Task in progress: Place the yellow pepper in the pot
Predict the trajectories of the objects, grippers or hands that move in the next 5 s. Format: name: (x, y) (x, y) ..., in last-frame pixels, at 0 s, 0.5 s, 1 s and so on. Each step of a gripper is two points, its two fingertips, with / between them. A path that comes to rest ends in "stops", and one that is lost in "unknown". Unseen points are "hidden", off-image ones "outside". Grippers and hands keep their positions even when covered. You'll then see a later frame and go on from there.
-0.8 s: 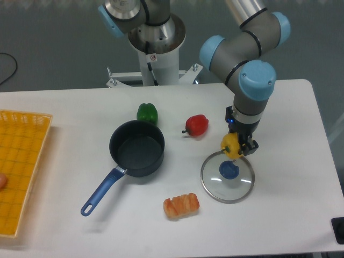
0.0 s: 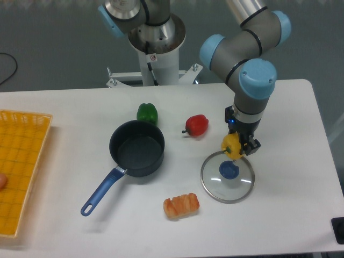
yellow pepper: (233, 145) (216, 149) (199, 154) (170, 151) (144, 147) (135, 143) stops
gripper: (243, 151)/(233, 136) (237, 156)/(225, 142) (211, 160)/(199, 146) (179, 156)/(167, 141) (149, 154)/(137, 140) (141, 150)/(130, 135) (140, 150)/(130, 135) (142, 151)/(131, 135) (142, 151)/(132, 134) (143, 153)/(130, 132) (144, 153)/(130, 132)

